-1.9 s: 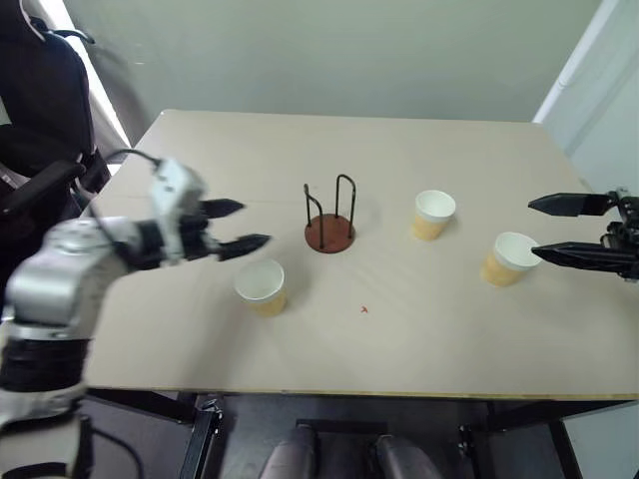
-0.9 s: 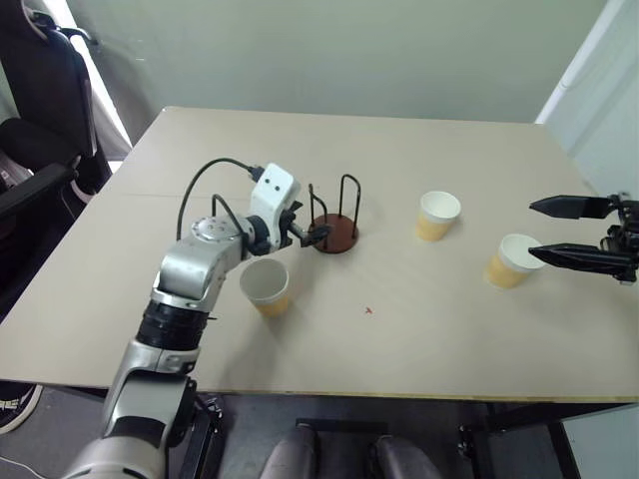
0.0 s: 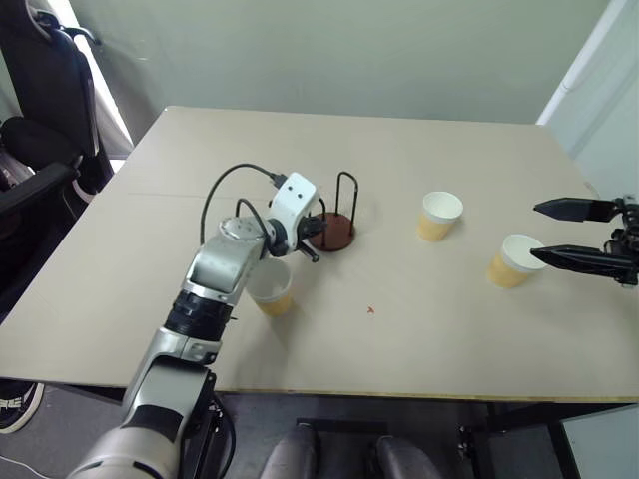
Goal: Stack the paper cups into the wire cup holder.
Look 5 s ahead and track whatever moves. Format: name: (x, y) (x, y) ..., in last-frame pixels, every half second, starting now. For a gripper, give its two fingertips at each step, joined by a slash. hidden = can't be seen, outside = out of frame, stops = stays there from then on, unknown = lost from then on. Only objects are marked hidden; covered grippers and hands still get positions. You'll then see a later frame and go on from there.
wire cup holder with wooden base: (332, 220) (353, 256) (376, 291) (381, 304) (381, 307) (378, 307) (377, 307) (376, 307) stops
yellow and white paper cup: (517, 261) (517, 261) (517, 261) (517, 261) (517, 261) (514, 260) (513, 259) (494, 241) (461, 210) (428, 180) (389, 245)
left gripper: (321, 220)/(326, 225) (340, 253)/(343, 258) (362, 285)/(364, 291) (362, 302)/(364, 309) (351, 307)/(361, 347) (305, 252)/(310, 304) (264, 232)/(270, 288) (249, 223)/(260, 282) (248, 221)/(259, 279) (246, 219)/(259, 276) (249, 227)/(261, 284)
right gripper: (532, 209)/(529, 250) (535, 206)/(532, 249) (538, 204)/(534, 247) (539, 207)/(534, 249) (537, 204)/(532, 246) (524, 229)/(515, 269) (503, 248)/(493, 287) (489, 236)/(478, 268) (468, 213)/(460, 231) (447, 190)/(442, 195) (404, 246)/(396, 262)

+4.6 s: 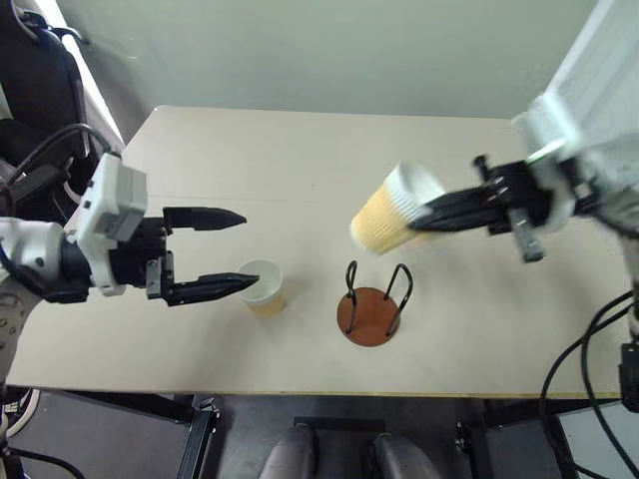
wire cup holder with wooden base: (371, 307) (371, 307) (371, 307) (371, 307) (368, 304) (368, 304) (364, 304) (357, 304) (354, 304) (360, 302) (364, 302)
yellow and white paper cup: (396, 209) (387, 254) (389, 261) (377, 295) (374, 293) (374, 293) (370, 293) (363, 293) (360, 293) (363, 292) (368, 292)
yellow and white paper cup: (430, 214) (430, 214) (430, 214) (430, 213) (428, 211) (428, 210) (408, 207) (379, 220) (376, 254) (367, 267) (369, 284)
yellow and white paper cup: (261, 287) (261, 287) (259, 286) (258, 286) (256, 284) (256, 284) (252, 285) (245, 286) (243, 286) (243, 286) (249, 286)
left gripper: (248, 221)/(260, 277) (250, 229)/(262, 285) (251, 232)/(263, 288) (251, 232)/(263, 289) (251, 235)/(264, 291) (247, 239)/(263, 296) (250, 240)/(264, 296) (252, 239)/(266, 295) (252, 243)/(266, 299) (250, 242)/(264, 297) (240, 271)/(250, 324)
right gripper: (414, 213)/(406, 226) (401, 254)/(393, 271) (398, 265)/(391, 280) (398, 236)/(409, 286) (433, 193)/(427, 231) (426, 208)/(421, 231) (420, 206)/(413, 220) (405, 216)/(396, 235) (393, 255)/(388, 271) (378, 258)/(394, 282) (413, 187)/(444, 250)

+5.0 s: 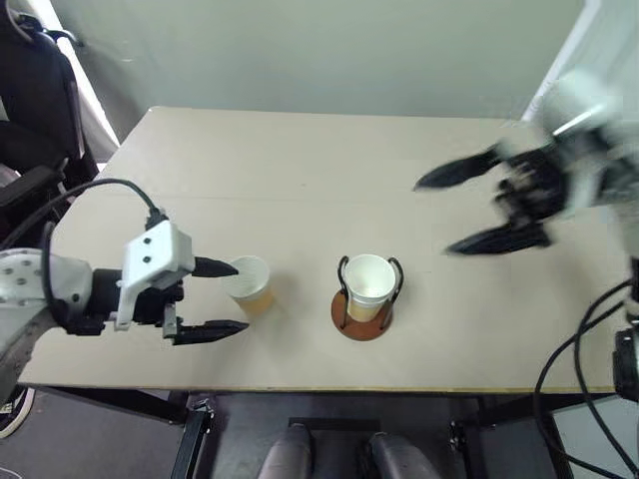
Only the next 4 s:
yellow and white paper cup: (249, 286) (242, 288) (247, 285) (304, 260) (361, 234) (372, 248) (374, 273) stops
left gripper: (240, 271)/(250, 324) (245, 277)/(251, 326) (256, 288)/(260, 298) (307, 264)/(311, 276) (358, 239)/(362, 253) (368, 256)/(369, 268) (378, 266)/(362, 291) (309, 209)/(306, 256) (251, 235)/(264, 278)
right gripper: (413, 187)/(444, 250) (470, 186)/(483, 239) (481, 194)/(487, 243) (487, 193)/(489, 244) (493, 193)/(491, 244) (496, 196)/(490, 248) (502, 197)/(494, 249) (502, 214)/(496, 264) (495, 234)/(495, 283)

